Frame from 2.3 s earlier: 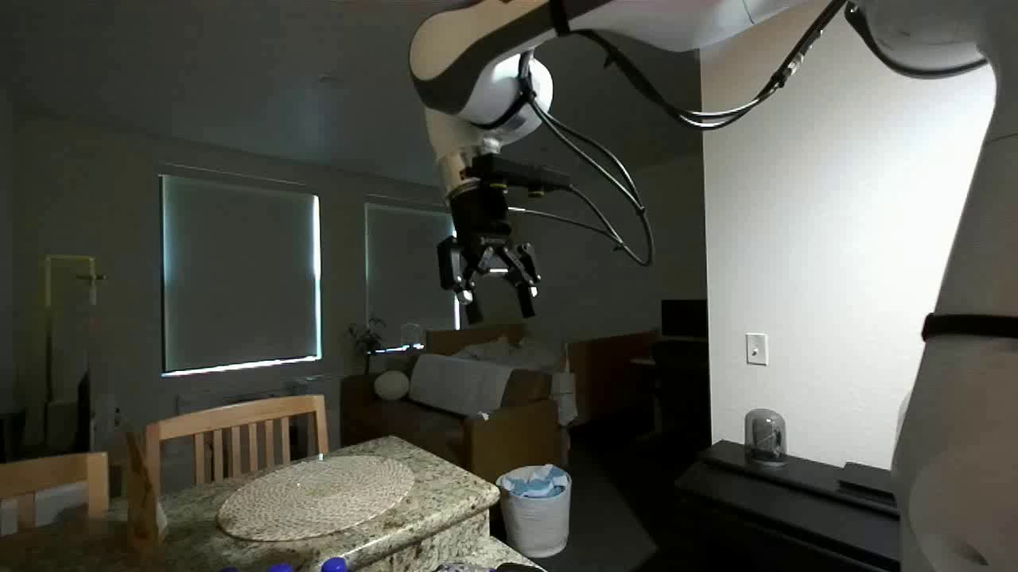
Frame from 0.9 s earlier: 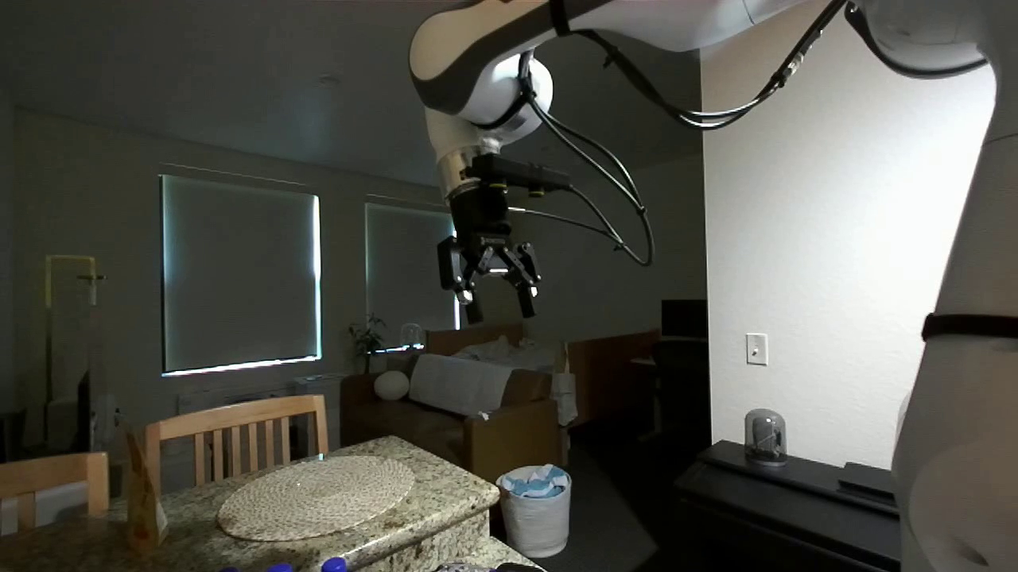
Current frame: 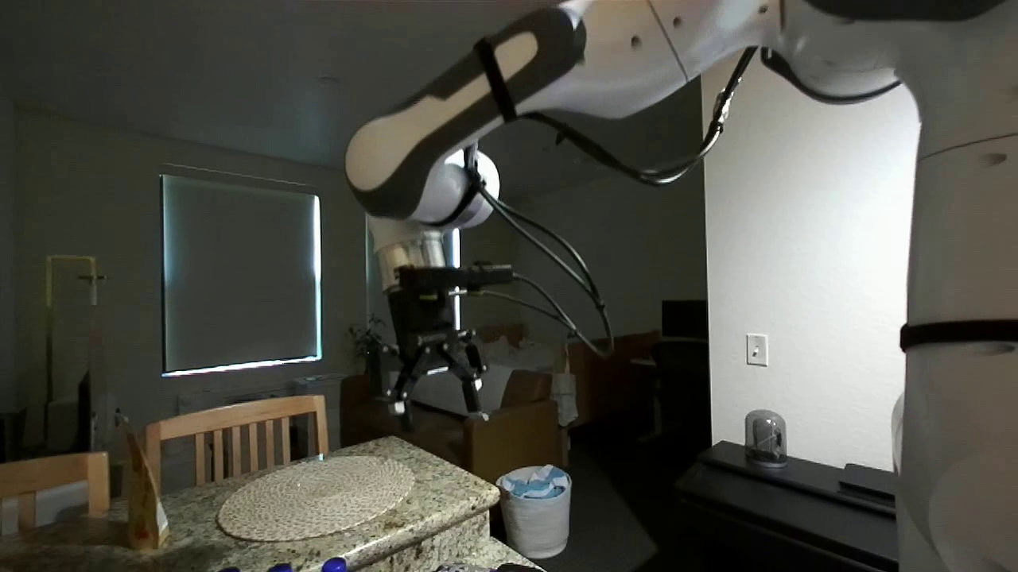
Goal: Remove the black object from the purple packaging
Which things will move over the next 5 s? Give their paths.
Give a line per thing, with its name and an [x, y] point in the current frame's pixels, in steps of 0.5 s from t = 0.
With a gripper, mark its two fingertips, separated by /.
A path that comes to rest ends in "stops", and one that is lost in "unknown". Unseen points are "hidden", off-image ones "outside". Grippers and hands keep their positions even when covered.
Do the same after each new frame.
gripper: [474, 408]/[415, 428] [496, 511]/[443, 546] [503, 534]/outside [484, 562]/outside outside outside outside outside [470, 569]/outside [474, 563]/outside outside

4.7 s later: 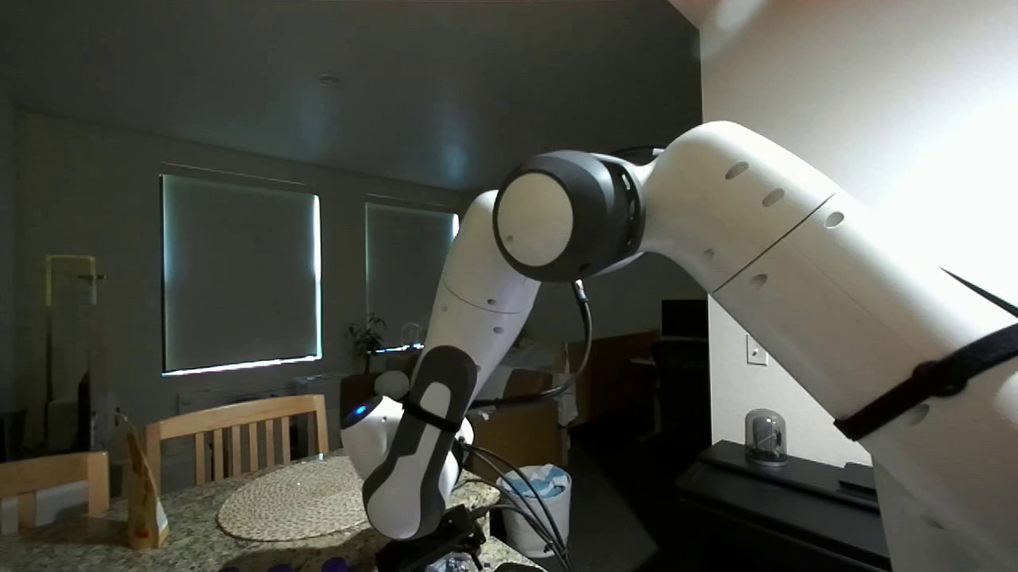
gripper: [477, 567]/outside outside outside [464, 567]/outside outside outside outside outside [415, 561]/[361, 565] outside outside

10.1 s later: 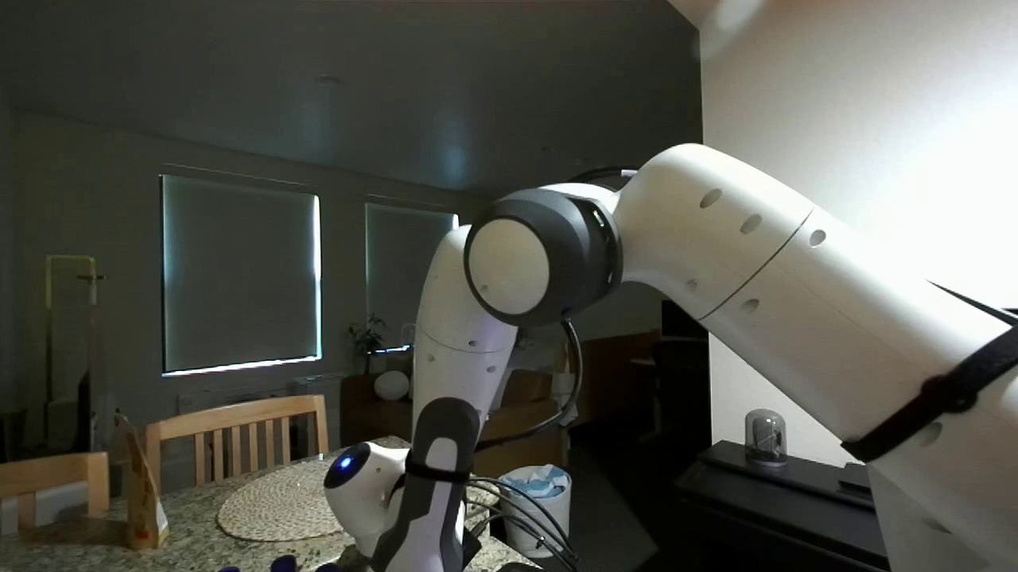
black rubber bulb: hidden hidden hidden hidden hidden [470, 539] [485, 495] [499, 457] [485, 455] [445, 472] [422, 492]
purple plastic packaging: hidden hidden hidden hidden [444, 568] [438, 557] [450, 535] hidden hidden hidden hidden
gripper: outside outside outside outside [465, 569]/outside [479, 540]/[476, 543] [500, 494]/[497, 498] [509, 457]/[507, 461] [496, 454]/[494, 458] [452, 469]/[448, 472] [416, 495]/[412, 497]

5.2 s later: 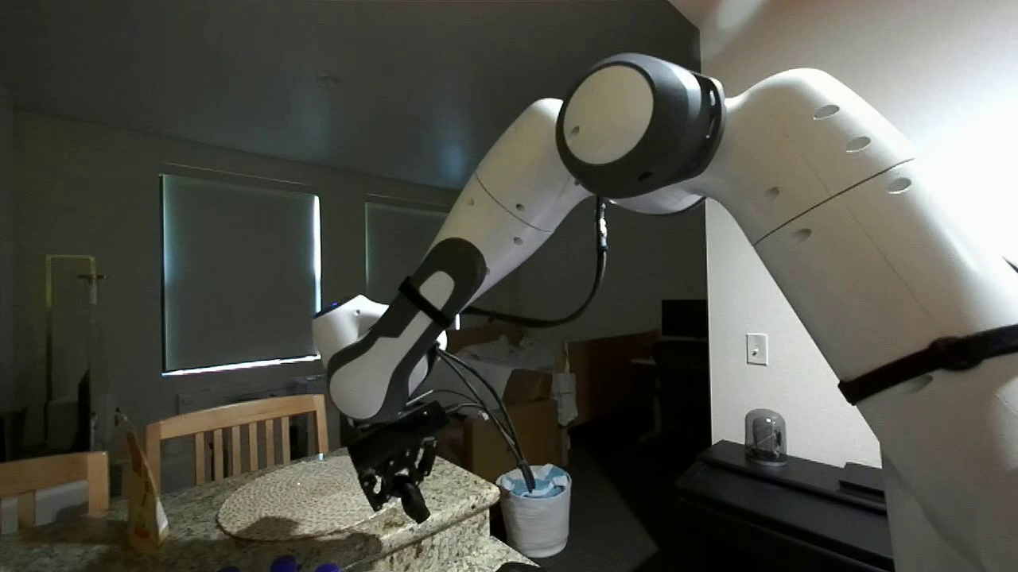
black rubber bulb: [412, 500] [421, 496] [424, 425] [421, 432] [417, 452] [420, 470] stops
gripper: [419, 501]/[415, 503] [429, 497]/[425, 500] [432, 413]/[429, 415] [431, 432]/[428, 433] [424, 452]/[419, 455] [431, 443]/[407, 457] [433, 435]/[397, 456] [435, 432]/[398, 453] [424, 420]/[386, 443] [417, 394]/[375, 416] [379, 439]/[323, 452]

